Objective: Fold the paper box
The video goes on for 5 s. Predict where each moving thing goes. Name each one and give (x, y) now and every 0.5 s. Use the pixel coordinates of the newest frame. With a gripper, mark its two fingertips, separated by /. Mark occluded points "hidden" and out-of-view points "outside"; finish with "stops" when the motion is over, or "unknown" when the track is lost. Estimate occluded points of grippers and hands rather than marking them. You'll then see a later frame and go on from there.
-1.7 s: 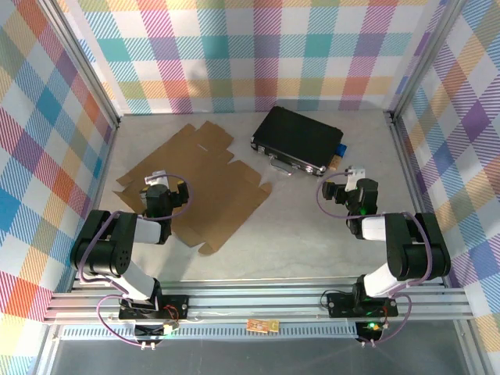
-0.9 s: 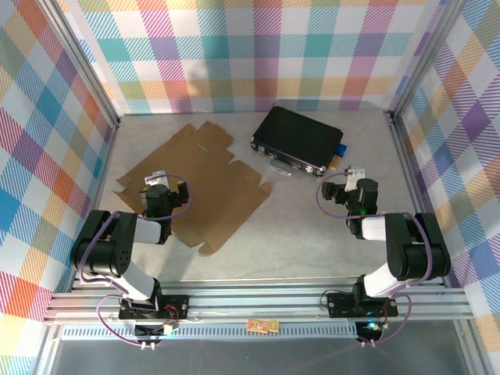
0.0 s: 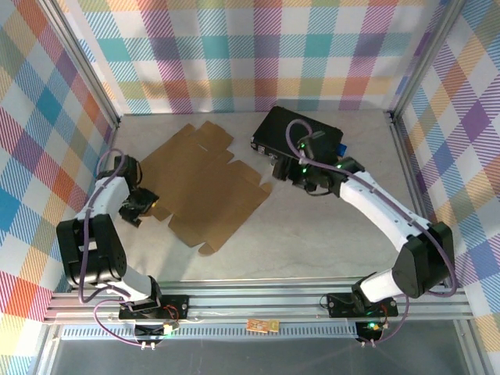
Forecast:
brown cardboard box: (196, 186) (196, 186) (196, 186) (190, 170) (182, 139) (185, 125) (204, 143) (210, 149) (209, 151) (209, 152) (218, 143)
robot's left gripper: (142, 221)/(153, 206) (147, 222)/(157, 207) (133, 216)/(142, 202) (137, 197)/(138, 197) (137, 136)/(137, 136) (166, 125)/(166, 125) (193, 154)/(193, 154) (191, 164)/(191, 164) (189, 166)/(189, 166) (190, 171)/(190, 171) (176, 162)/(195, 177)
robot's right gripper: (277, 172)/(294, 178) (245, 192)/(259, 199) (228, 189)/(241, 196) (230, 194)/(242, 201) (236, 149)/(250, 159) (261, 99)/(275, 117) (240, 66)/(251, 89) (233, 86)/(243, 107) (219, 93)/(228, 111) (217, 100)/(223, 113) (220, 108)/(220, 108)

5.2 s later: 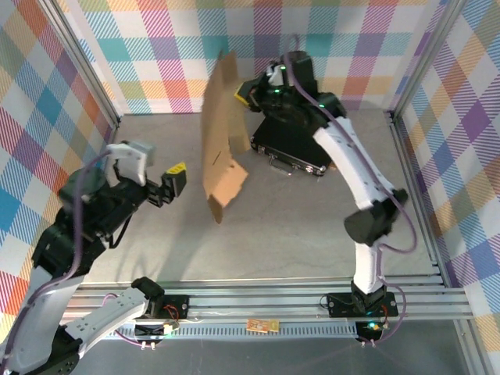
brown cardboard box: (223, 138) (246, 154) (270, 171) (282, 182) (276, 181) (272, 179) (271, 178) (256, 175) (237, 172) (233, 168) (233, 163)
robot's left gripper: (157, 150)/(185, 164) (148, 133)/(177, 135) (161, 123)/(184, 116) (186, 141)/(194, 124) (235, 145)/(235, 122) (230, 134)/(229, 128) (234, 138)/(233, 127) (229, 128)/(229, 128) (199, 131)/(199, 131) stops
robot's right gripper: (238, 94)/(238, 94) (318, 70)/(318, 70) (314, 86)/(314, 86) (269, 120)/(269, 120) (267, 122)/(267, 122) (267, 120)/(267, 120) (268, 120)/(268, 120) (271, 114)/(270, 128) (249, 115)/(251, 139) (242, 111)/(241, 123) (243, 113)/(242, 119)

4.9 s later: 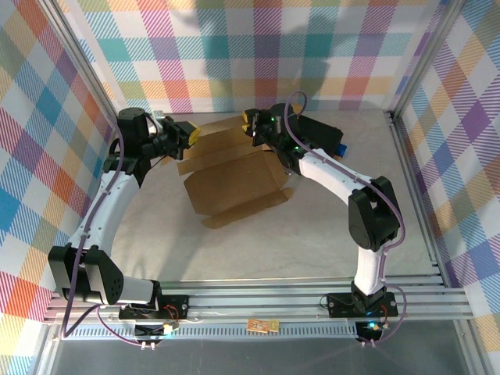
brown cardboard box: (233, 162) (233, 164) (233, 165) (234, 165) (235, 166) (236, 167) (238, 167) (238, 167) (239, 168) (243, 169) (247, 170)
robot's left gripper: (198, 130)/(198, 130) (198, 130)/(198, 130) (184, 142)/(187, 125) (185, 138)/(189, 123) (201, 141)/(205, 129) (200, 139)/(205, 126) (173, 192)/(180, 186) (182, 189)/(193, 185) (193, 173)/(199, 172) (203, 175)/(208, 174) (209, 175)/(221, 175)

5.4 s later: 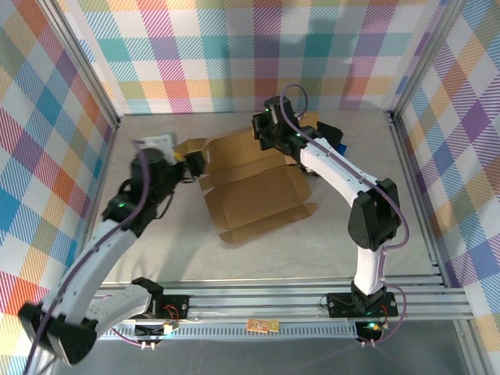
brown cardboard box: (251, 173) (255, 173) (257, 174) (258, 176) (229, 184) (217, 185) (217, 181) (232, 193) (253, 200) (269, 197) (275, 197)
robot's left gripper: (180, 156)/(200, 153) (173, 176)/(191, 175) (188, 170)/(192, 170) (193, 172)/(198, 172) (118, 179)/(143, 164) (108, 208)/(131, 193) (101, 208)/(122, 192) (104, 199)/(125, 183) (125, 185)/(145, 175) (160, 187)/(174, 181) (185, 179)/(196, 179)
robot's right gripper: (255, 125)/(255, 125) (255, 125)/(255, 125) (254, 127)/(254, 127) (252, 128)/(252, 128) (236, 127)/(236, 127) (197, 138)/(197, 138) (197, 139)/(197, 139) (218, 134)/(218, 134) (256, 160)/(256, 161) (270, 147)/(270, 147) (278, 148)/(278, 148)

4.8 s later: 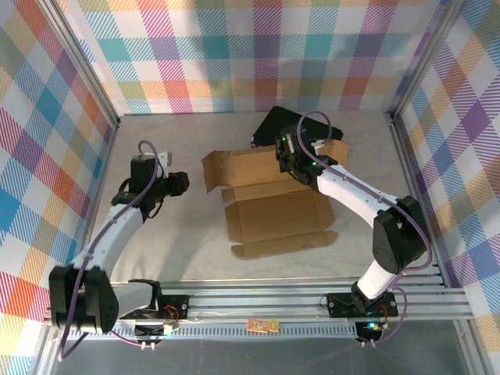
brown cardboard box: (276, 196) (274, 198) (277, 213) (278, 206) (278, 204) (261, 197) (224, 178) (212, 171) (216, 167) stops
robot's left gripper: (173, 179)/(185, 178) (197, 177)/(207, 178) (196, 180)/(207, 182) (204, 184)/(215, 187) (212, 182)/(222, 185) (171, 174)/(187, 173) (123, 192)/(139, 183) (118, 205)/(132, 194) (140, 195)/(151, 189) (143, 195)/(155, 189) (154, 204)/(166, 199)
robot's right gripper: (279, 145)/(279, 145) (276, 148)/(276, 148) (273, 160)/(273, 160) (274, 151)/(274, 151) (273, 151)/(273, 151) (254, 141)/(254, 141) (204, 130)/(204, 130) (194, 132)/(194, 132) (198, 129)/(198, 129) (198, 135)/(198, 135) (199, 135)/(199, 135)

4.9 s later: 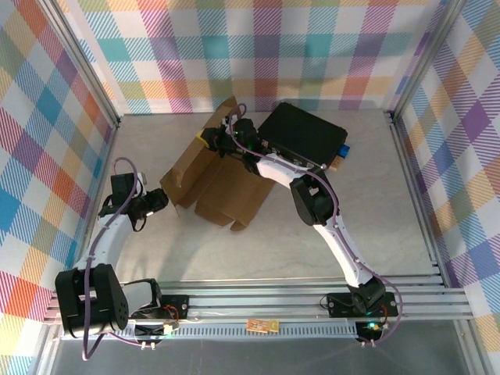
robot's left gripper: (151, 203)/(163, 198) (163, 198)/(176, 195) (173, 197)/(187, 196) (176, 196)/(190, 196) (175, 197)/(190, 199) (149, 196)/(156, 194) (164, 198)/(171, 197) (171, 194)/(178, 194) (177, 189)/(183, 190) (182, 189)/(189, 190) (187, 181)/(195, 183)

